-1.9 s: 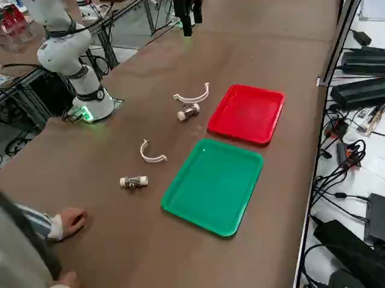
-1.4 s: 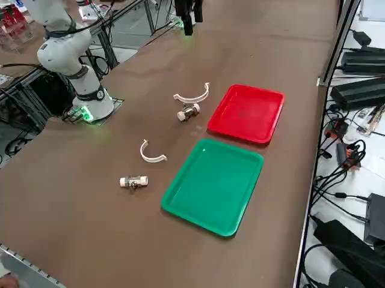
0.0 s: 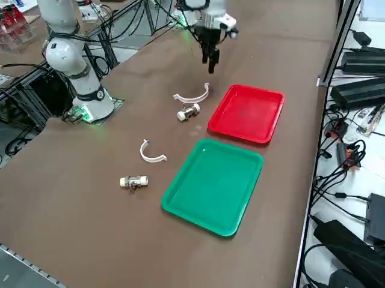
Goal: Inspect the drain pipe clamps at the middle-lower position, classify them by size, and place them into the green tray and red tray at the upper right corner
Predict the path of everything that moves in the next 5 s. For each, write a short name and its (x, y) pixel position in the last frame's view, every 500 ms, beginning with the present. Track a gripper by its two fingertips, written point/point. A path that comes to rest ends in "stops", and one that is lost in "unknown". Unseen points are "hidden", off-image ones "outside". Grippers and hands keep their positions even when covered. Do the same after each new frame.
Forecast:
larger white curved pipe clamp: (192, 95) (192, 95) (192, 95) (192, 95) (197, 92) (203, 88) (223, 94) (238, 102) (242, 110) stops
gripper: (211, 72)/(205, 63) (208, 91)/(200, 82) (203, 97)/(197, 89) (203, 100)/(197, 93) (201, 101)/(198, 97) (209, 93)/(209, 92) (227, 87)/(226, 86) (243, 111)/(243, 109) (247, 120)/(245, 108) (224, 120)/(224, 103) (185, 138)/(191, 121)

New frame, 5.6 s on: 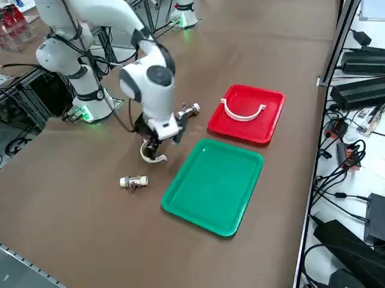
smaller white curved pipe clamp: (152, 153) (152, 153) (152, 153) (157, 154) (181, 156) (204, 158) (217, 176) (219, 181) stops
gripper: (152, 159)/(159, 143) (144, 165)/(151, 150) (144, 166)/(150, 154) (149, 162)/(149, 161) (164, 154)/(165, 153) (200, 161)/(200, 160) (216, 186)/(217, 180) (224, 174)/(227, 154) (237, 114)/(242, 93) (215, 59)/(225, 42) (183, 37)/(195, 24)

